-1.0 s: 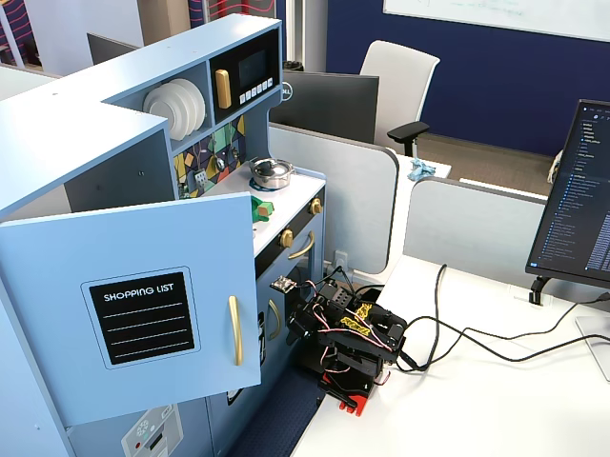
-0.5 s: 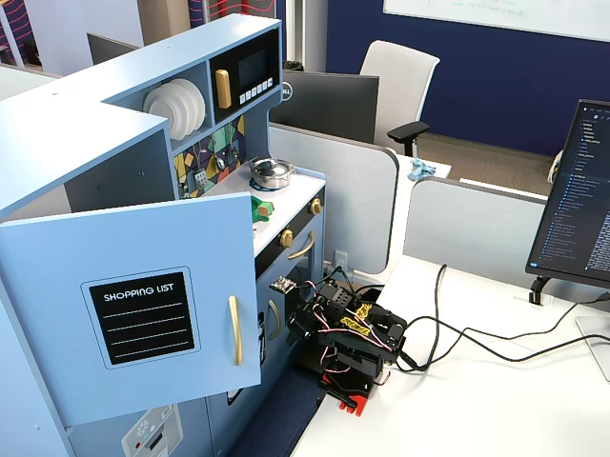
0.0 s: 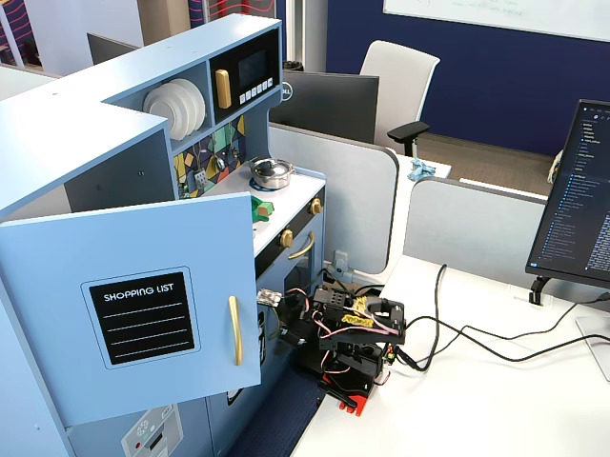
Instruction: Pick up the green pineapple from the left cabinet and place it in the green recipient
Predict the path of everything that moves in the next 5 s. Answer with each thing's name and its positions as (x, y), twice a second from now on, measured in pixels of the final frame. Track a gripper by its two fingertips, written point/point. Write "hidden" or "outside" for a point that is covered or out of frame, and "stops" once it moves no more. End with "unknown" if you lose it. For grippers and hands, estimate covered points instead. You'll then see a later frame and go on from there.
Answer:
black robot gripper: (274, 353)/(279, 355) (232, 318)/(234, 325) (219, 314)/(224, 328) (206, 311)/(213, 332) (193, 312)/(200, 333) (185, 314)/(189, 328) (196, 299)/(200, 309) (222, 271)/(225, 281) (217, 255)/(222, 267) (205, 242)/(213, 257) (193, 229)/(204, 247)

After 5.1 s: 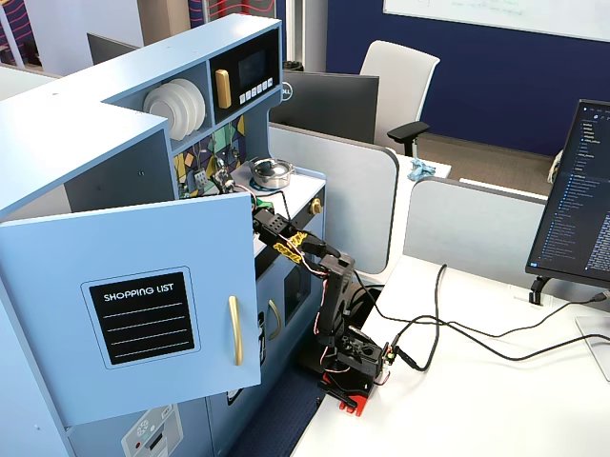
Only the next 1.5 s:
black robot gripper: (191, 227)/(202, 245) (241, 273)/(249, 284) (282, 326)/(286, 329) (289, 337)/(292, 339)

